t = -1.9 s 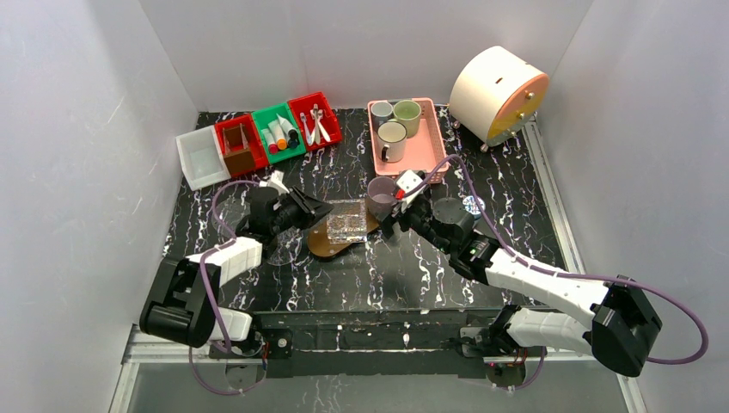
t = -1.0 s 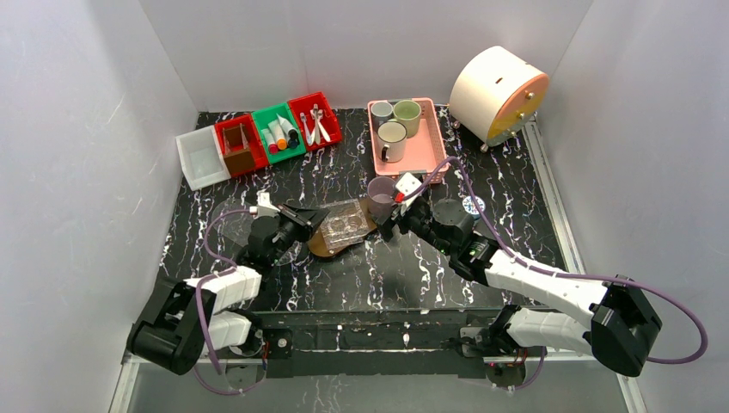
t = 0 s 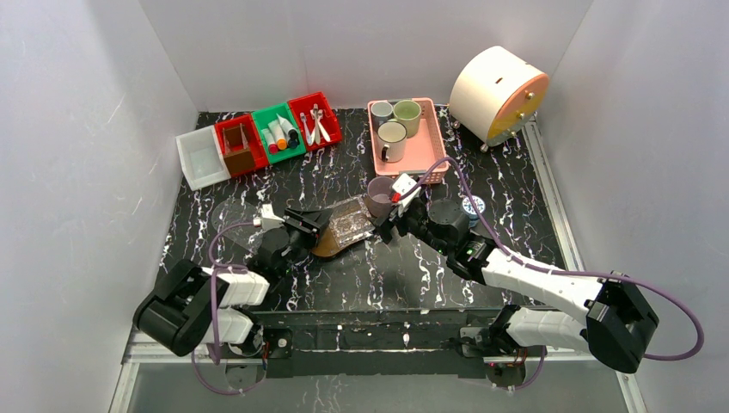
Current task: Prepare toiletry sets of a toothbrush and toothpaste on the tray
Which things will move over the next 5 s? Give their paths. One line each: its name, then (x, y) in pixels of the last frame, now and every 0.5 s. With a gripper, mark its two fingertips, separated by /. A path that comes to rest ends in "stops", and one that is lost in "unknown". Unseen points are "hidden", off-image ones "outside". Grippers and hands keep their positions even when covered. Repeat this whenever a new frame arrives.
robot's left gripper: (328, 219)/(331, 209) (326, 221)/(336, 204) (335, 222)/(349, 205) (340, 225)/(355, 207) (349, 220)/(364, 202) (355, 214)/(368, 196) (355, 210)/(367, 191) (351, 213)/(363, 192) (335, 214)/(352, 193) (327, 223)/(348, 205) (339, 218)/(358, 198)

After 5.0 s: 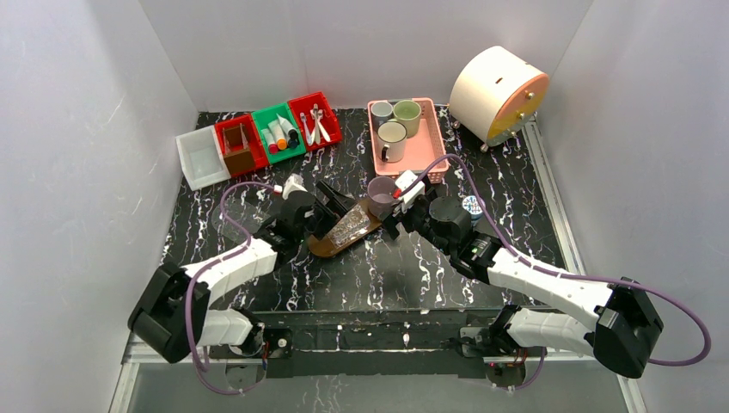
robot's left gripper: (336, 220)/(355, 201) (349, 213)/(366, 192) (357, 208)/(372, 187) (357, 210)/(373, 188) (349, 216)/(367, 195) (339, 219)/(358, 198) (317, 221)/(340, 203) (283, 196)/(313, 181) (262, 179)/(300, 174) (255, 188)/(293, 185) (256, 188)/(294, 185)
robot's right gripper: (379, 211)/(404, 186) (379, 211)/(404, 186) (379, 211)/(404, 186) (379, 211)/(404, 187) (379, 211)/(404, 186) (379, 211)/(404, 186) (382, 205)/(409, 183) (403, 150)/(435, 146) (402, 138)/(431, 141) (401, 130)/(421, 134) (401, 139)/(410, 141)

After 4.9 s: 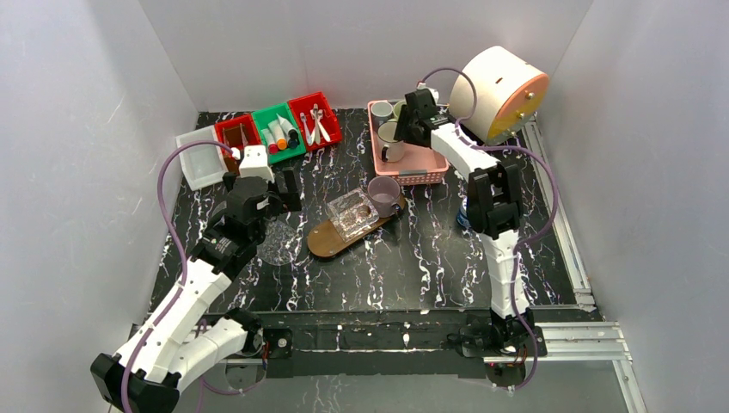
white mug with black handle: (392, 141) (395, 138) (398, 134) (392, 135) (350, 166) (320, 208) (320, 229) stops
robot's left gripper: (255, 188)/(294, 185) (256, 188)/(295, 186) (257, 189)/(296, 187) (248, 188)/(287, 184) (231, 188)/(270, 179) (221, 191)/(260, 179) stops
robot's right gripper: (399, 137)/(415, 141) (406, 140)/(408, 140) (415, 141)/(417, 141) (409, 122)/(411, 122) (354, 157)/(356, 156) (324, 197)/(326, 195) (329, 214)/(330, 213) (326, 214)/(328, 213) (325, 217)/(327, 215) (321, 220)/(328, 214) (316, 214)/(327, 206)

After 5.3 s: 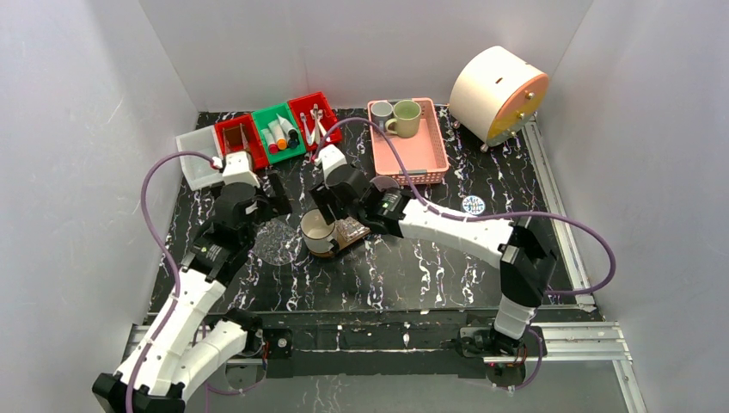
robot's left gripper: (247, 197)/(284, 190) (280, 221)/(308, 217) (300, 226)/(308, 225) (305, 226)/(309, 225) (298, 225)/(311, 221) (277, 206)/(304, 197) (266, 168)/(295, 155) (279, 139)/(300, 129) (281, 136)/(298, 131) (283, 137)/(294, 134) (283, 137)/(292, 134)
robot's right gripper: (322, 206)/(343, 192) (355, 190)/(382, 181) (357, 192)/(384, 183) (358, 191)/(385, 182) (360, 191)/(387, 183) (379, 180)/(412, 174) (399, 178)/(432, 176) stops

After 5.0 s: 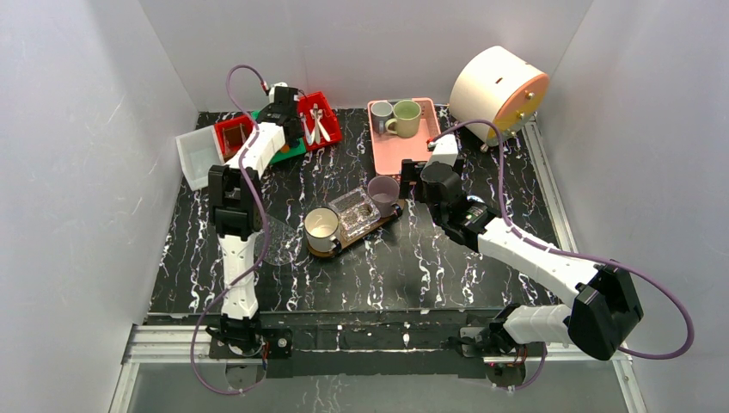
white toothpaste tube with black cap: hidden hidden hidden (247, 121) (259, 116) (291, 123) (329, 139) (338, 152) (344, 155) (350, 159) (359, 164)
robot's left gripper: (283, 137)/(292, 134) (271, 128)/(280, 124) (256, 131)/(265, 126) (242, 138)/(247, 132) (252, 124)/(256, 119) (288, 144)/(291, 141) (317, 161)/(320, 162) (324, 168)/(326, 169) (328, 171)/(330, 174) (323, 175)/(329, 179) (282, 178)/(310, 184)
robot's right gripper: (404, 177)/(438, 175) (401, 178)/(435, 176) (393, 180)/(425, 177) (382, 184)/(413, 180) (368, 174)/(397, 171) (354, 159)/(378, 160) (351, 144)/(370, 153) (352, 134)/(363, 144) (354, 137)/(354, 138) (359, 140)/(359, 140) (368, 143)/(368, 143)

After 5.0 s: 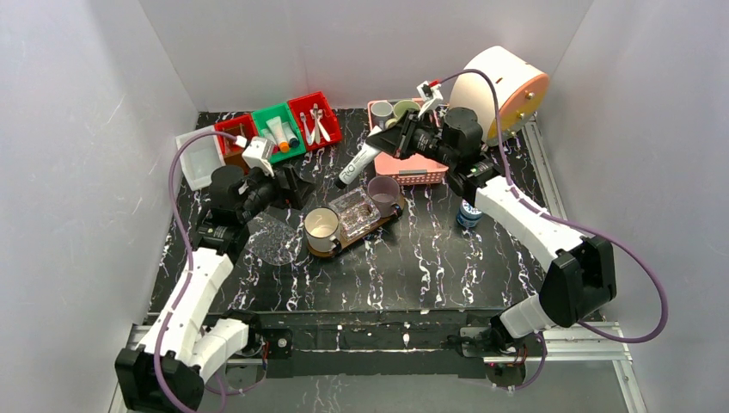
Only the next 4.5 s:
white toothpaste tube with black cap: (358, 163) (361, 174) (357, 181) (358, 184) (357, 183) (356, 181) (358, 185) (359, 188) (359, 193) (359, 195)
robot's left gripper: (292, 179)/(316, 184) (253, 180)/(290, 180) (236, 185)/(274, 180) (228, 189)/(267, 182) (229, 189)/(268, 182) (230, 189)/(268, 182) stops
robot's right gripper: (368, 139)/(368, 139) (366, 146)/(366, 146) (348, 168)/(348, 168) (348, 173)/(348, 173) (348, 172)/(348, 172) (347, 168)/(347, 168) (349, 174)/(349, 174) (349, 176)/(349, 176) (348, 182)/(348, 182) (349, 187)/(349, 185)

